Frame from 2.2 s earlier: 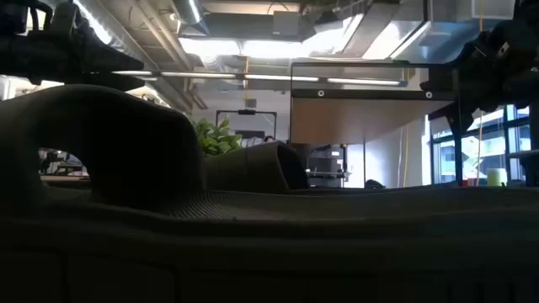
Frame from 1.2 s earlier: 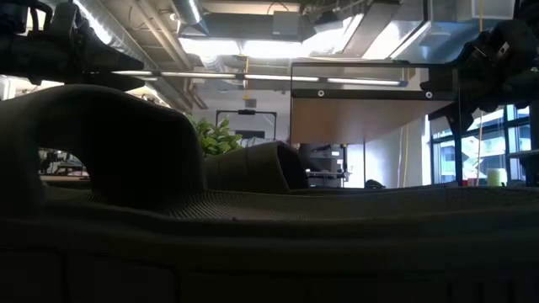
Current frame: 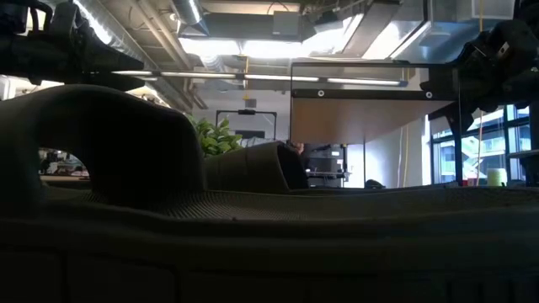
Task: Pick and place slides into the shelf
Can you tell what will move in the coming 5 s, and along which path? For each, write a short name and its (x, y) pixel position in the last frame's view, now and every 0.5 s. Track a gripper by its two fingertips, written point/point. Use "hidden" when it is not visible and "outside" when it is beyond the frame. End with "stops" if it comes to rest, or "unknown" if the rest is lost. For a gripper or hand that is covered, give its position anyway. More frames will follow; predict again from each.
robot's right gripper: (422, 91)/(416, 104) (424, 91)/(417, 104) (418, 92)/(414, 103) (417, 73)/(413, 90) (419, 49)/(413, 67) (430, 15)/(414, 52) outside/(438, 27) (523, 27)/(525, 65) outside outside outside

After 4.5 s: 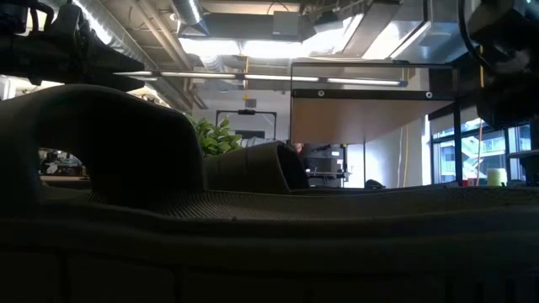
dark slide sandal: hidden hidden hidden hidden hidden hidden hidden hidden (313, 51) (320, 67) (328, 91)
robot's right gripper: outside outside outside outside outside outside outside outside (315, 14)/(315, 15) (339, 50)/(340, 51) (343, 82)/(343, 83)

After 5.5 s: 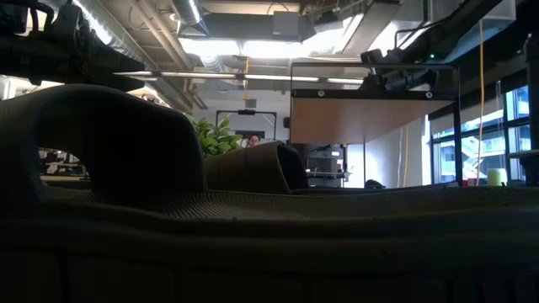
robot's right gripper: (348, 99)/(348, 100) (349, 112)/(349, 113) (347, 111)/(349, 115) (346, 108)/(349, 118) (346, 106)/(349, 118) (351, 115)/(357, 125) (353, 118)/(358, 127) (358, 116)/(365, 124) (363, 100)/(369, 108) (385, 10)/(386, 25) outside/(429, 5)

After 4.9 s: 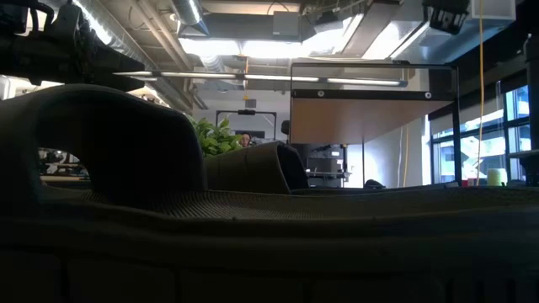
robot's left gripper: (145, 84)/(145, 69) (145, 84)/(145, 69) (145, 83)/(145, 70) (145, 83)/(145, 70) (145, 83)/(145, 70) (145, 83)/(145, 70) (145, 83)/(145, 70) (145, 83)/(145, 70) (145, 82)/(143, 63) (144, 78)/(140, 58) (144, 78)/(141, 59)
robot's right gripper: outside/(429, 2) outside outside outside outside outside outside outside outside outside outside

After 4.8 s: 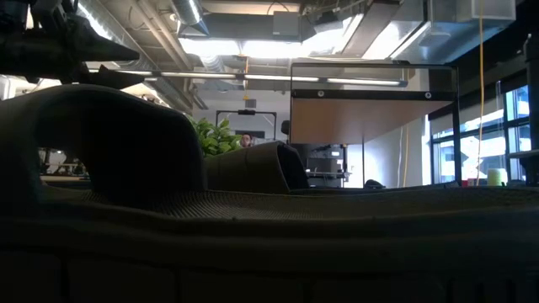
dark slide sandal: hidden hidden hidden hidden hidden hidden hidden (403, 7) (396, 19) (373, 22) (353, 41)
robot's right gripper: outside outside outside outside outside outside outside outside outside (400, 3)/(400, 3) (375, 17)/(375, 17)

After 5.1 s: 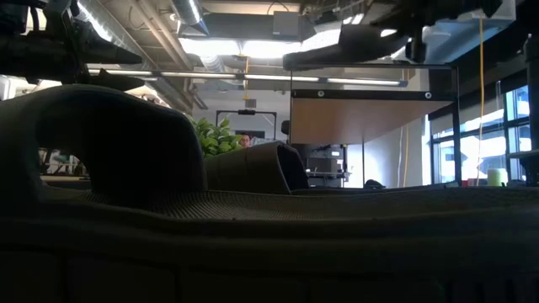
dark slide sandal: (349, 48) (344, 74) (342, 95) (340, 109) (340, 109) (339, 109) (339, 109) (340, 111) stops
robot's right gripper: (373, 26)/(373, 26) (366, 55)/(366, 55) (361, 73)/(361, 73) (358, 86)/(358, 86) (361, 100)/(362, 102) (363, 103)/(364, 104) (367, 104)/(368, 106) (363, 97)/(363, 97) (371, 108)/(372, 109) (367, 104)/(369, 107) (367, 106)/(369, 109)

